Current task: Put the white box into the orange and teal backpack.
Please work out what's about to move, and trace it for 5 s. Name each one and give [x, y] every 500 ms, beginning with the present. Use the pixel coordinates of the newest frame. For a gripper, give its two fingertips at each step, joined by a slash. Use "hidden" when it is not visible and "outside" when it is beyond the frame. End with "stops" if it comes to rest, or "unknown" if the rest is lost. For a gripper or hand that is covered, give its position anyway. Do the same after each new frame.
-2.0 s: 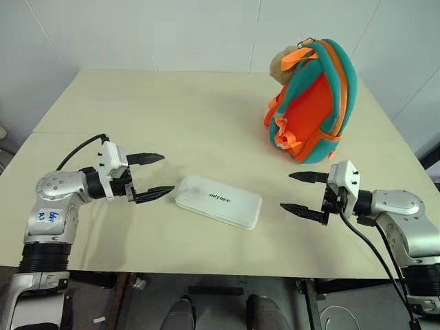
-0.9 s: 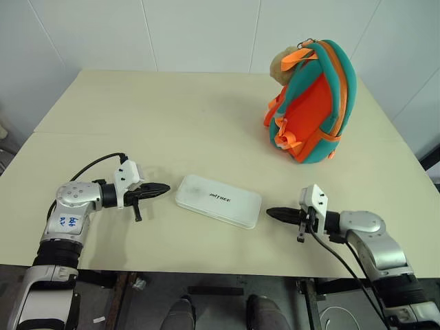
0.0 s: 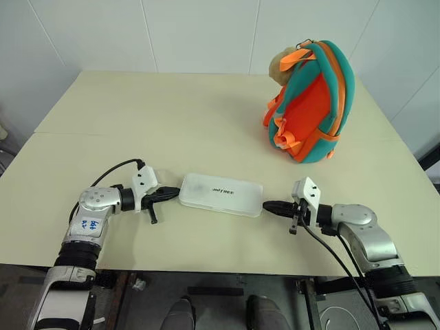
white box: [221, 195] [225, 194] [225, 199] [224, 200] [222, 200] [218, 201] [215, 200] [208, 194] [169, 171] [173, 176] [176, 181]
orange and teal backpack: [312, 104] [312, 104] [312, 104] [312, 104] [312, 104] [312, 104] [312, 104] [312, 104] [311, 103] [307, 101] [303, 99]
beige plush zipper charm: [285, 66] [285, 66] [285, 66] [285, 66] [285, 66] [285, 66] [285, 66] [285, 66] [285, 66] [281, 64] [277, 62]
left gripper: [180, 190]/[180, 192] [184, 193]/[184, 195] [173, 188]/[181, 212] [181, 190]/[185, 208] [189, 191]/[189, 204] [197, 192]/[193, 200] [204, 194]/[202, 198] [193, 194]/[192, 196] [159, 174]/[158, 178] [163, 179]/[162, 183] [166, 184]/[165, 187]
right gripper: [263, 204]/[263, 206] [266, 198]/[266, 200] [283, 186]/[273, 210] [275, 190]/[266, 213] [267, 194]/[259, 217] [258, 197]/[250, 219] [255, 195]/[247, 218] [261, 179]/[250, 200] [271, 122]/[249, 131] [277, 111]/[255, 119] [283, 100]/[261, 106]

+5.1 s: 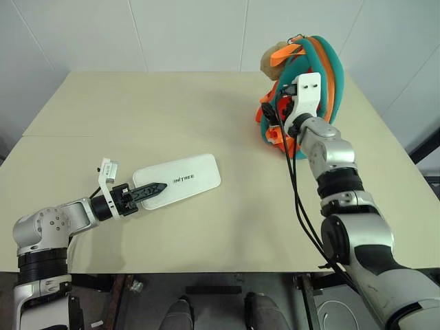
white box: [177, 181] [176, 180] [180, 181] [195, 180] [196, 179] [193, 179] [201, 178] [205, 177] [208, 177] [207, 178] [197, 178]
orange and teal backpack: [302, 99] [299, 97] [303, 99] [305, 102] [305, 101] [315, 104] [359, 121] [382, 142] [382, 142] [379, 141] [374, 136]
beige plush zipper charm: [276, 61] [272, 61] [276, 62] [279, 64] [278, 63] [285, 65] [318, 82] [342, 104] [340, 104] [337, 103] [333, 98]
left gripper: [167, 185]/[166, 188] [166, 184]/[165, 188] [170, 185]/[169, 189] [184, 183]/[182, 187] [184, 182]/[182, 186] [182, 183]/[180, 186] [190, 181]/[188, 185] [194, 181]/[192, 184] [197, 180]/[195, 184] [196, 181]/[194, 184] [186, 181]/[184, 184]
right gripper: [285, 98]/[263, 103] [271, 101]/[252, 105] [281, 109]/[257, 121] [352, 82]/[316, 96] [353, 97]/[324, 106] [339, 116]/[325, 122] [388, 135]/[382, 138] [412, 165]/[407, 166] outside [384, 167]/[357, 186] [348, 140]/[322, 150]

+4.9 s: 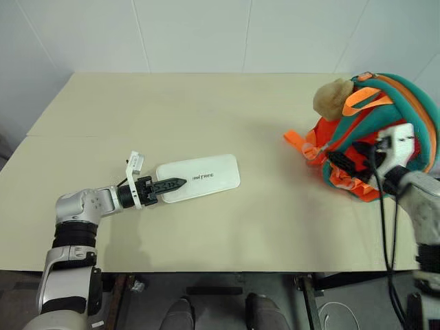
white box: [198, 178] [195, 177] [181, 175] [164, 173] [163, 146] [177, 144] [217, 146] [230, 140] [220, 136] [217, 137] [239, 146]
orange and teal backpack: [375, 137] [371, 133] [332, 148] [285, 166] [285, 158] [285, 161] [294, 160] [299, 161] [297, 163] [294, 165] [291, 166]
beige plush zipper charm: [333, 99] [332, 93] [291, 123] [241, 162] [243, 155] [243, 160] [248, 152] [250, 148] [251, 157] [251, 161] [234, 155]
left gripper: [186, 181]/[184, 184] [184, 181]/[181, 184] [170, 179]/[168, 182] [152, 178]/[151, 181] [151, 157]/[149, 159] [163, 155]/[161, 155] [199, 152]/[198, 146] [210, 147]/[208, 140] [198, 146]/[196, 140] [194, 148]/[192, 144] [225, 156]/[225, 146]
right gripper: [353, 143]/[327, 153] [329, 130]/[305, 135] [302, 163]/[288, 168] [272, 207]/[268, 214] [270, 192]/[268, 197] [267, 197]/[266, 201] [266, 195]/[264, 200] [266, 197]/[265, 201] [266, 200]/[265, 204] [267, 202]/[265, 206] [267, 204]/[266, 209]

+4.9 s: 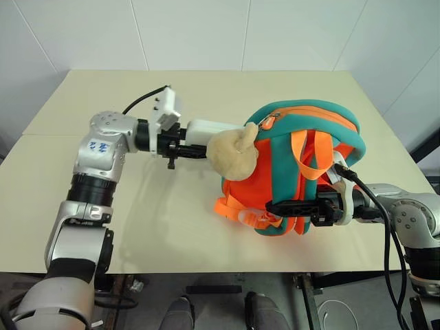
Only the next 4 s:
orange and teal backpack: [291, 165] [294, 168] [294, 167] [295, 166] [292, 166] [287, 165] [285, 165] stops
beige plush zipper charm: [232, 153] [243, 164] [237, 162] [245, 161] [245, 161] [211, 133] [202, 147] [203, 173] [201, 196]
left gripper: [219, 153]/[219, 143] [248, 167]/[252, 158] [245, 169]/[254, 135] [219, 175]/[223, 137] [241, 176]/[239, 142] [212, 141]/[209, 121] [204, 153]/[200, 137] [205, 179]/[199, 163] [203, 204]/[195, 183]

